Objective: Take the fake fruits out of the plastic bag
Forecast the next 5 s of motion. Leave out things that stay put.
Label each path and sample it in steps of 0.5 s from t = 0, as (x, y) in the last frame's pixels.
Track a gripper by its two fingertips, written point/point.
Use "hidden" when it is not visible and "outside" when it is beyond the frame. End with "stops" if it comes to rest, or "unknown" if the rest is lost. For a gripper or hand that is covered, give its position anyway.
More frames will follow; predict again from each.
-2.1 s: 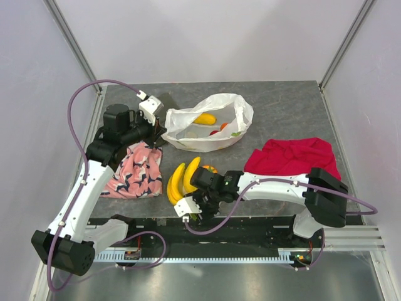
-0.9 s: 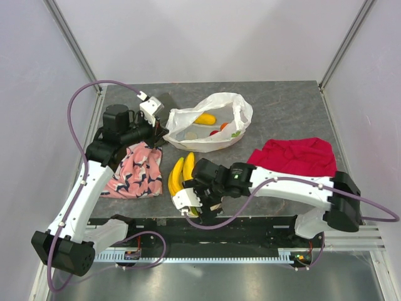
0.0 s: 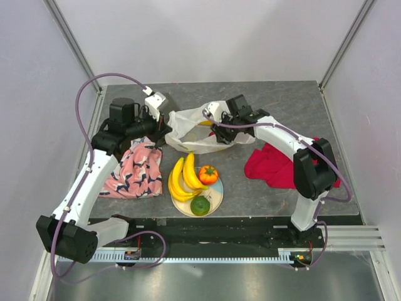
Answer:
white plastic bag: (210, 127) (204, 132) (205, 127) (206, 123) (209, 121) (213, 119) (215, 118) (215, 118) (215, 119) (213, 119) (216, 124)
yellow mango: (205, 122) (206, 120) (207, 119) (207, 118) (207, 120) (214, 149) (223, 193) (216, 197) (214, 193) stops
robot's left gripper: (172, 128)/(172, 128) (169, 139)/(169, 139) (172, 131)/(172, 131) (173, 130)/(173, 130) (178, 123)/(178, 123) (178, 113)/(178, 113) (177, 113)/(177, 113) (175, 118)/(175, 118) (176, 120)/(176, 120) (178, 120)/(178, 120) (182, 132)/(182, 132)
robot's right gripper: (217, 141)/(220, 136) (204, 123)/(209, 112) (206, 124)/(213, 111) (206, 119)/(209, 111) (215, 126)/(219, 118) (221, 150)/(219, 139) (232, 191)/(224, 184) (222, 192)/(215, 185) (227, 197)/(212, 182) (237, 172)/(229, 153) (215, 130)/(216, 124)

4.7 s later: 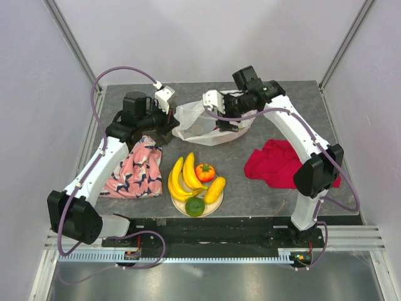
white plastic bag: (213, 119) (219, 128) (217, 129) (218, 129) (220, 129) (222, 128) (222, 123) (223, 121) (224, 120) (223, 122) (223, 126)
red apple: (219, 131) (219, 137) (225, 134) (229, 132) (232, 130) (224, 132) (200, 163) (188, 173) (186, 184) (175, 207) (159, 221)
robot's left gripper: (179, 123)/(179, 123) (182, 135)/(182, 135) (182, 137)/(182, 137) (183, 136)/(183, 136) (183, 136)/(183, 136) (184, 134)/(184, 134) (183, 124)/(183, 124) (180, 115)/(180, 115) (178, 115)/(178, 115) (178, 114)/(178, 114) (178, 123)/(178, 123)
robot's right gripper: (219, 131)/(218, 113) (229, 155)/(230, 152) (217, 130)/(223, 117) (220, 140)/(228, 130) (222, 128)/(227, 121) (215, 124)/(219, 117) (187, 165)/(186, 157) (176, 177)/(173, 170) (175, 183)/(171, 169) (187, 129)/(188, 114) (216, 136)/(223, 126)

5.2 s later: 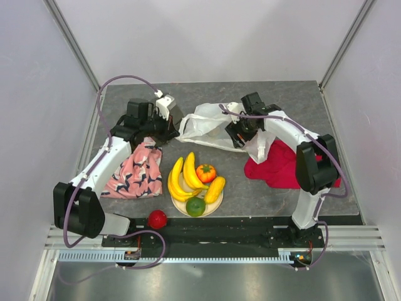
white plastic bag: (226, 129) (228, 131) (231, 130) (237, 121) (240, 108) (238, 107) (236, 109) stops
small orange pumpkin: (244, 137) (247, 133) (242, 134) (231, 131) (214, 151) hidden hidden hidden hidden (208, 193) (208, 193)
robot's left gripper: (179, 133)/(179, 133) (187, 144)/(187, 144) (187, 144)/(187, 144) (195, 122)/(195, 122) (194, 85)/(196, 86) (153, 84)/(166, 89) (136, 104)/(154, 110) (132, 118)/(153, 126) (145, 157)/(154, 178) (155, 197)/(153, 215) (160, 206)/(156, 223)
robot's right gripper: (234, 146)/(243, 137) (239, 134)/(249, 122) (243, 141)/(249, 133) (227, 121)/(234, 108) (209, 160)/(209, 143) (206, 191)/(201, 175) (206, 197)/(200, 181) (205, 202)/(196, 181) (210, 188)/(205, 164) (232, 154)/(241, 134) (230, 152)/(240, 133)

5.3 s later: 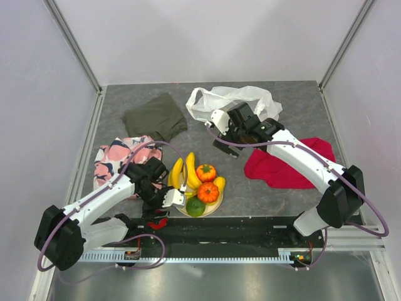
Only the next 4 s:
red apple: (158, 219) (162, 209) (174, 184) (185, 179) (188, 183) stops
robot's left gripper: (162, 208)/(158, 223) (159, 215)/(157, 221) (174, 177)/(173, 187) (187, 171)/(187, 180) (188, 171)/(189, 183) (188, 170)/(189, 184) (175, 128)/(186, 150) (124, 115)/(145, 118) (133, 133)/(152, 135)
robot's right gripper: (229, 151)/(239, 131) (228, 149)/(238, 129) (229, 140)/(239, 121) (232, 128)/(246, 111) (231, 123)/(246, 107) (230, 123)/(246, 107) (232, 113)/(249, 97) (261, 103)/(284, 96) (267, 123)/(290, 118)

